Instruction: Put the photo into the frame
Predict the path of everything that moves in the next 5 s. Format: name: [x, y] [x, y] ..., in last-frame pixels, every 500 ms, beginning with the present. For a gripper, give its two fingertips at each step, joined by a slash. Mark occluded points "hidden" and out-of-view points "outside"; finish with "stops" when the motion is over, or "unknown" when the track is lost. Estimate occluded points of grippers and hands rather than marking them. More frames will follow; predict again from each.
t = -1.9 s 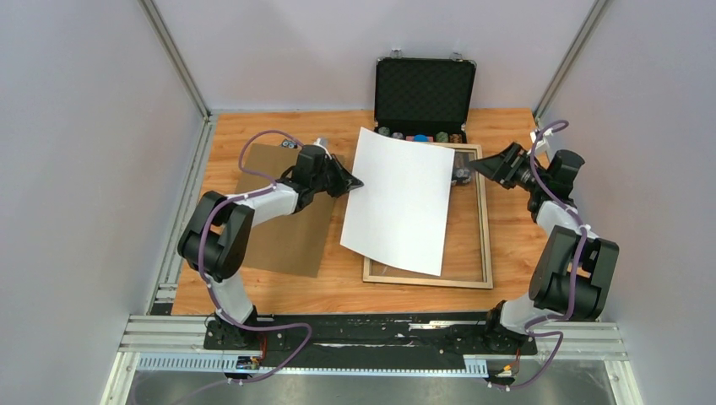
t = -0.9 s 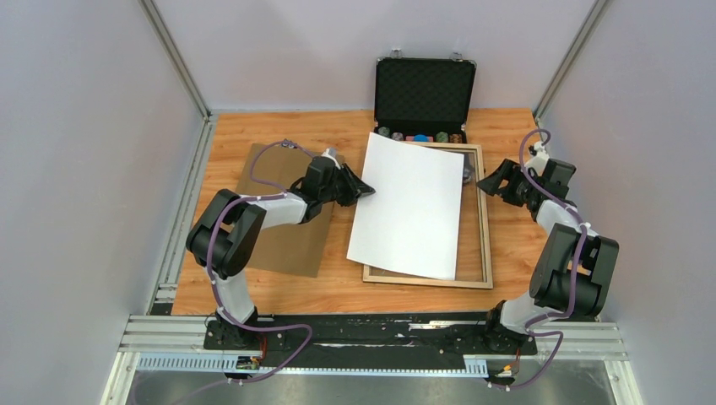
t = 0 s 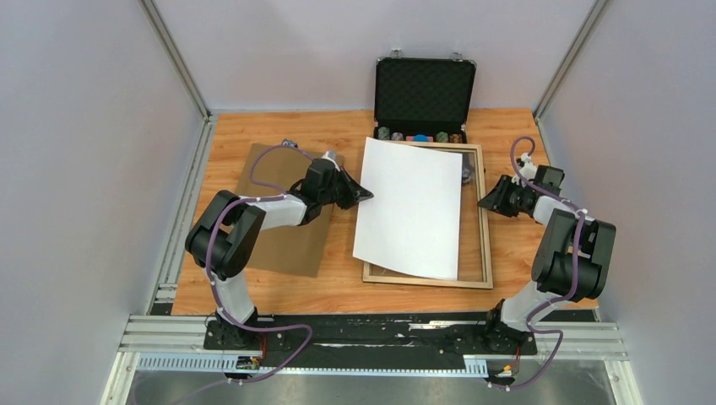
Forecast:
robot's left gripper: [372, 194]/[372, 194] [370, 197]/[370, 197] [376, 193]/[376, 193] [381, 195]/[381, 195] [383, 194]/[383, 194] [381, 196]/[385, 193] [377, 198]/[389, 188] [373, 199]/[391, 187] [365, 198]/[385, 187] [351, 179]/[375, 174] [323, 160]/[352, 167]

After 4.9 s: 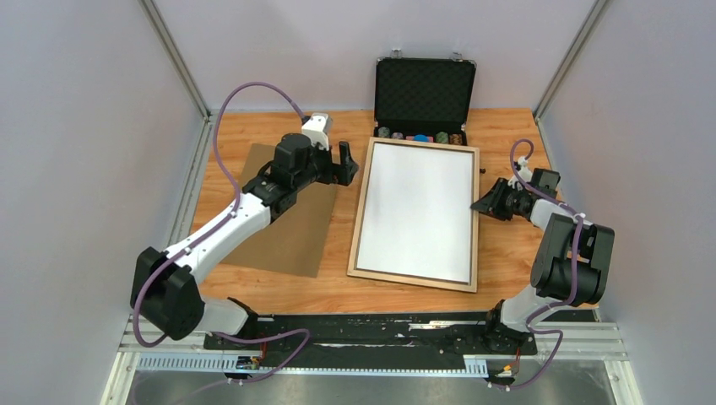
robot's left gripper: [329, 160]/[357, 165] [302, 166]/[331, 177] [297, 166]/[326, 177] [292, 167]/[321, 177] [268, 167]/[297, 174] [229, 182]/[258, 185] [219, 207]/[246, 208] [224, 201]/[248, 200] [232, 198]/[254, 198] [240, 197]/[259, 198] [239, 201]/[258, 202]
robot's right gripper: [472, 205]/[476, 208] [479, 192]/[483, 193] [480, 191]/[484, 192] [477, 192]/[485, 195] [476, 174]/[491, 178] [397, 167]/[422, 154] [328, 192]/[349, 173] [321, 212]/[343, 203] [319, 210]/[342, 206] stops

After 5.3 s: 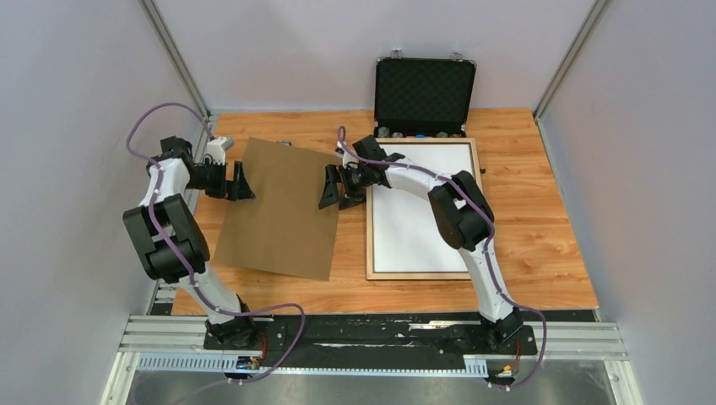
robot's left gripper: [237, 193]/[256, 196] [242, 178]/[259, 183] [254, 177]/[270, 183] [253, 178]/[271, 179] [248, 180]/[268, 180] [253, 178]/[268, 177] [258, 180]/[260, 180] [259, 180]/[259, 180] [262, 178]/[262, 178] [256, 168]/[256, 168] [247, 161]/[247, 161]
robot's right gripper: [320, 207]/[338, 208] [320, 207]/[339, 208] [319, 208]/[338, 209] [317, 209]/[335, 210] [317, 209]/[334, 210] [316, 210]/[334, 211] [316, 212]/[333, 212] [317, 209]/[334, 208] [327, 189]/[346, 186] [334, 185]/[353, 182] [334, 185]/[353, 182]

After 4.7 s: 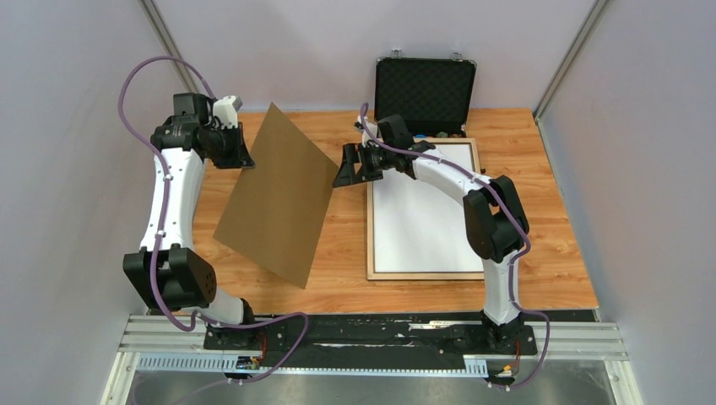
brown backing board: [279, 198] [277, 195] [278, 193] [287, 196] [291, 196] [298, 195] [305, 194] [310, 193] [316, 193] [327, 199] [329, 208]
robot's left gripper: [251, 164]/[251, 164] [248, 160]/[248, 160] [259, 157]/[259, 157] [274, 159]/[278, 159] [281, 161]/[300, 162] [288, 171]/[311, 176] [296, 177]/[316, 184] [304, 181]/[322, 190] [311, 188]/[325, 198] [307, 186]/[324, 197] [291, 179]/[314, 190]
robot's right gripper: [334, 185]/[353, 182] [334, 184]/[353, 182] [332, 182]/[351, 180] [325, 164]/[339, 164] [319, 156]/[333, 159] [311, 157]/[325, 162] [309, 149]/[321, 151] [306, 153]/[319, 156] [310, 159]/[327, 164] [321, 170]/[338, 173] [345, 180]/[354, 183]

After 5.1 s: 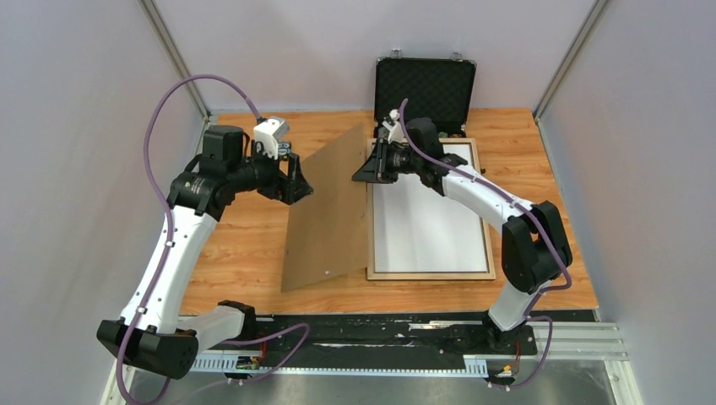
brown backing board: [329, 210] [337, 205] [347, 191] [351, 178] [356, 164] [360, 162] [363, 163] [364, 165] [362, 166] [360, 168] [362, 174]
robot's left gripper: [289, 179]/[313, 189] [282, 184]/[307, 195] [273, 187]/[295, 193] [284, 181]/[302, 184] [294, 166]/[306, 169] [310, 167]/[316, 168] [313, 170]/[314, 169] [313, 167]/[314, 165] [317, 166]/[317, 165] [317, 167]/[317, 167] [320, 173]/[320, 173]
robot's right gripper: [352, 178]/[354, 179] [367, 174]/[367, 174] [389, 155]/[389, 155] [394, 146]/[394, 146] [399, 139]/[400, 139] [404, 139]/[404, 140] [409, 140]/[410, 140] [411, 144]/[411, 144] [411, 144]/[411, 144] [411, 144]/[411, 145] [417, 141]/[425, 146]

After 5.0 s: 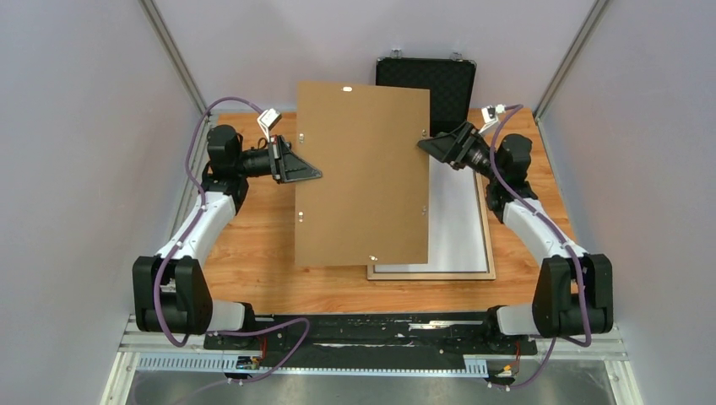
white photo sheet: [427, 208] [427, 208] [427, 208] [427, 208] [427, 208] [426, 208] [417, 202] [411, 199] stops
wooden picture frame: [427, 208] [427, 208] [427, 208] [427, 208] [427, 208] [426, 208] [417, 203] [411, 201] stops
brown backing board: [362, 175] [365, 173] [376, 177] [378, 177] [377, 177] [376, 178] [376, 178] [379, 179] [397, 186] [402, 191] [409, 190]
robot's left gripper: [320, 173]/[320, 173] [326, 170]/[326, 170] [341, 170]/[341, 170] [341, 171]/[341, 171] [341, 172]/[341, 172] [341, 173]/[341, 173] [341, 173]/[341, 173] [345, 172]/[345, 172] [364, 175]/[364, 175] [370, 178]/[370, 178] [377, 177]/[377, 177]
robot's right gripper: [419, 141]/[429, 146] [472, 144]/[491, 148] [489, 174]/[501, 175] [478, 196]/[489, 198] [477, 198]/[484, 200] [476, 200]/[480, 201] [470, 200]/[474, 202] [465, 201]/[468, 202] [465, 201]/[468, 202] [462, 198]/[470, 202] [473, 192]/[483, 196]

